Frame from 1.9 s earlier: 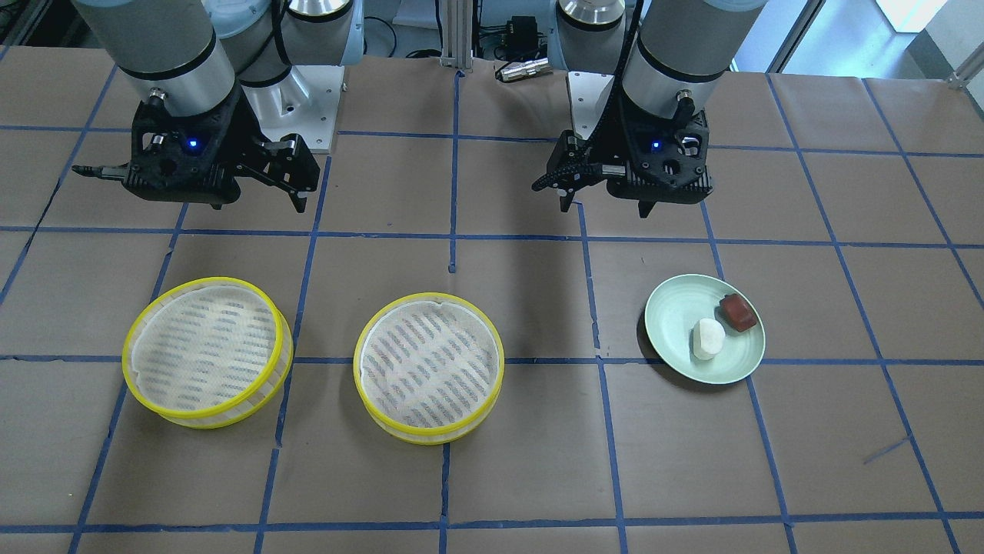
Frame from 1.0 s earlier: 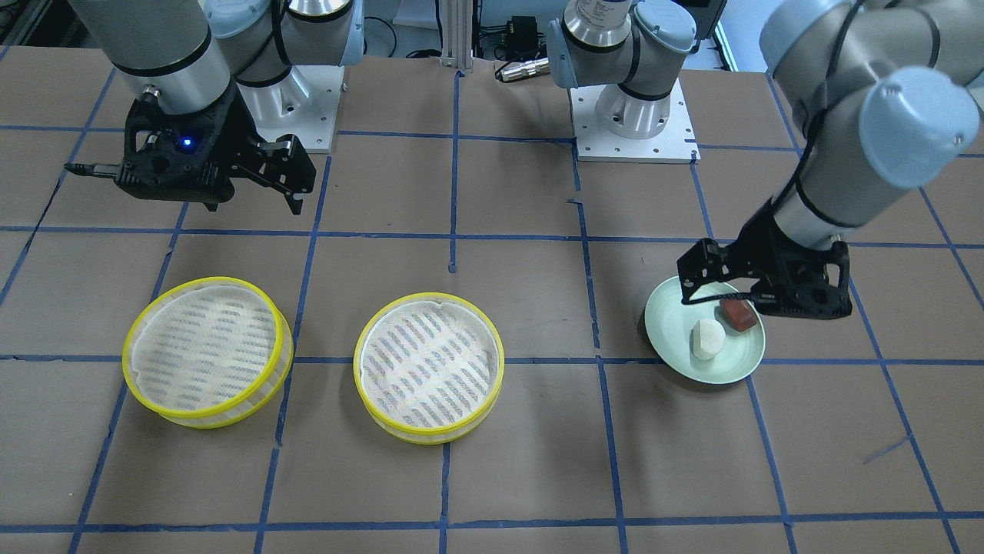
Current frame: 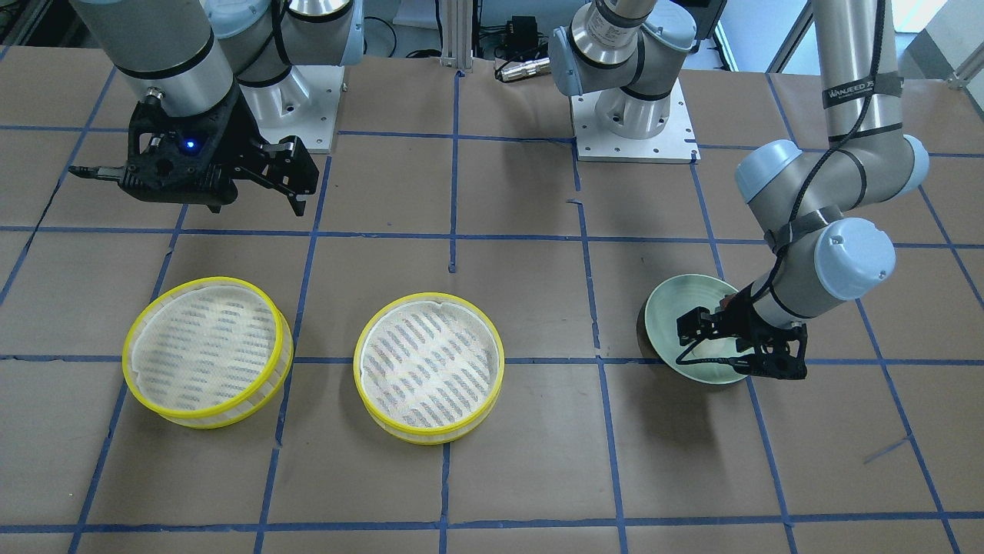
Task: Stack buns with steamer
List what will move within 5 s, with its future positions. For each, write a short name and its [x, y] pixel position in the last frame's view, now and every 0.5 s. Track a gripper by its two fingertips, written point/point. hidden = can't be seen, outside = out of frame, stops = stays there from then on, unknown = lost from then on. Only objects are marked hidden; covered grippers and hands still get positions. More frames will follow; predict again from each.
white bun: hidden hidden hidden hidden [546, 360] hidden hidden hidden [440, 360] stops
robot's left gripper: [733, 347]/[682, 341] [721, 343]/[673, 337] [713, 346]/[696, 345] [641, 357]/[636, 357] [480, 344]/[475, 344] [446, 339]/[428, 340] [454, 341]/[405, 343] [457, 341]/[401, 343] [508, 358]/[445, 357] [597, 357]/[531, 356] [680, 344]/[614, 340]
robot's right gripper: [298, 209]/[222, 206] [297, 210]/[222, 207] [298, 211]/[222, 208] [295, 211]/[219, 208] [292, 211]/[216, 208] [260, 218]/[188, 211] [164, 248]/[98, 238] [130, 304]/[65, 304] [142, 327]/[81, 330] [164, 332]/[116, 335] [156, 334]/[136, 336]

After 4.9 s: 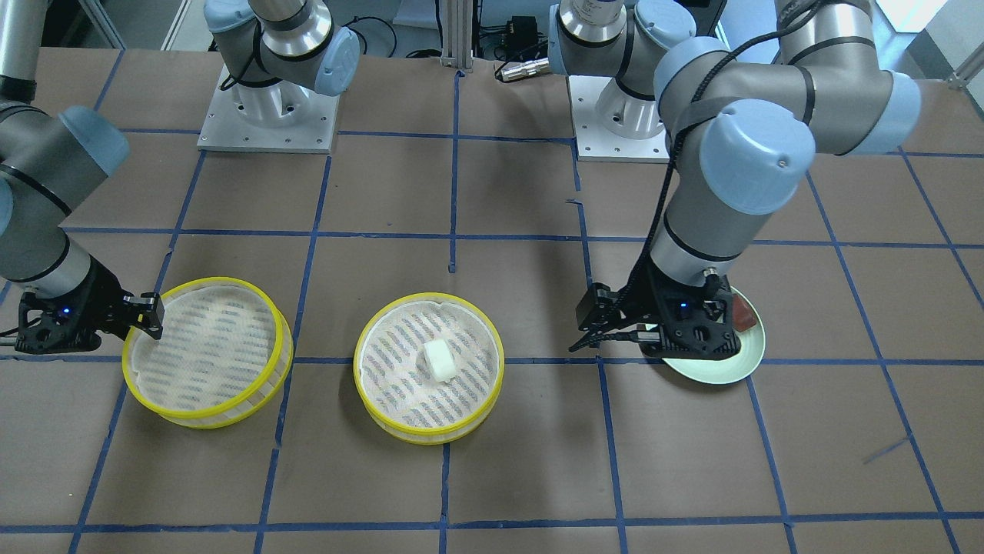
brown bun: [738, 312] [738, 312] [738, 312] [738, 312] [737, 313] [737, 314] [736, 315] [726, 321] [705, 325] [679, 328] [669, 329]
yellow-rimmed steamer tray: [208, 351] [196, 339] [191, 327] [257, 323] [295, 326] [332, 328] [369, 331] [396, 333] [410, 338] [417, 345] [421, 348]
robot's left gripper: [669, 344]/[603, 341] [728, 344]/[666, 337] [767, 333]/[712, 325] [766, 329]/[714, 324] [763, 317]/[713, 314] [751, 316]/[713, 314] [736, 317]/[730, 317] [727, 324]/[723, 324] [689, 328]/[684, 329] [672, 329]/[667, 329] [670, 329]/[666, 329]
robot's right gripper: [158, 334]/[134, 336] [140, 338]/[133, 338] [114, 325]/[108, 325] [178, 314]/[171, 314] [265, 306]/[258, 305] [290, 311]/[284, 310] [301, 310]/[295, 309] [324, 309]/[318, 307] [346, 319]/[341, 317] stops

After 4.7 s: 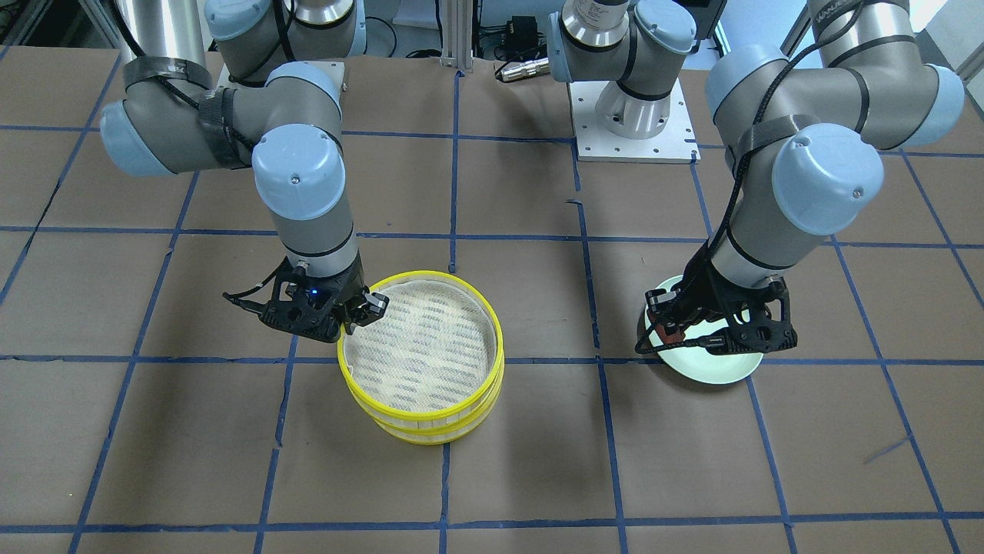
brown bun: [670, 329] [668, 329] [666, 329] [664, 329] [664, 329] hidden hidden hidden [409, 332] stops
robot's left gripper: [671, 329]/[666, 329] [670, 329]/[665, 329] [667, 328]/[663, 328] [668, 328]/[663, 328] [665, 331]/[660, 332] [577, 315]/[572, 316] [462, 297]/[457, 298] [435, 317]/[416, 318] [463, 304]/[405, 306] [620, 258]/[549, 257] [679, 192]/[608, 194]
robot's right gripper: [350, 326]/[344, 325] [351, 325]/[346, 324] [356, 325]/[350, 324] [359, 327]/[349, 324] [367, 325]/[331, 317] [311, 269]/[243, 255] [257, 224]/[184, 212] [259, 218]/[186, 208] [257, 218]/[184, 208] [262, 216]/[189, 206] [265, 214]/[191, 205]

